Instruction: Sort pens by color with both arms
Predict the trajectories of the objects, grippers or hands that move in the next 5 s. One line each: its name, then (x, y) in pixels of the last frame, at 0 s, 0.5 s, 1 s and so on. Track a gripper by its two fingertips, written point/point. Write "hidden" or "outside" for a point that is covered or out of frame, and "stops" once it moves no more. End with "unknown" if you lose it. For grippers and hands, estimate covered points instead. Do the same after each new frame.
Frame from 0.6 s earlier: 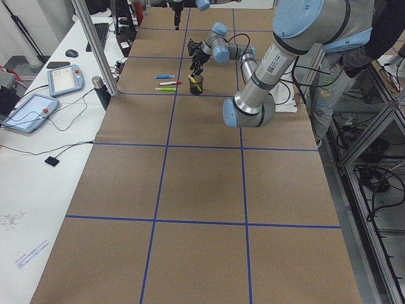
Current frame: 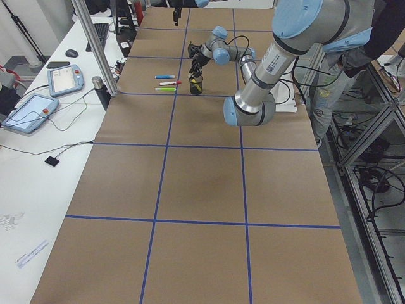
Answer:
yellow highlighter pen: (196, 83) (196, 83) (196, 83) (196, 83) (196, 82) (196, 78) (196, 73) (194, 68) (188, 71) (183, 82) (180, 91)
robot's left gripper: (191, 79)/(190, 74) (192, 80)/(191, 74) (192, 79)/(192, 75) (191, 79)/(191, 75) (191, 79)/(191, 76) (191, 78)/(191, 76) (191, 72)/(191, 71) (192, 64)/(192, 62) (180, 60)/(180, 59) (171, 67)/(171, 67) (168, 71)/(168, 68)

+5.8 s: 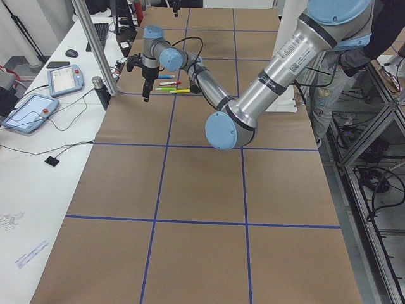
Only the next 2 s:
robot's left gripper: (146, 102)/(150, 91) (125, 138)/(133, 125) (111, 180)/(122, 163) (118, 215)/(128, 194) (121, 234)/(132, 211)
robot's right gripper: (177, 19)/(179, 12) (189, 9)/(189, 3) (194, 7)/(194, 2) stops

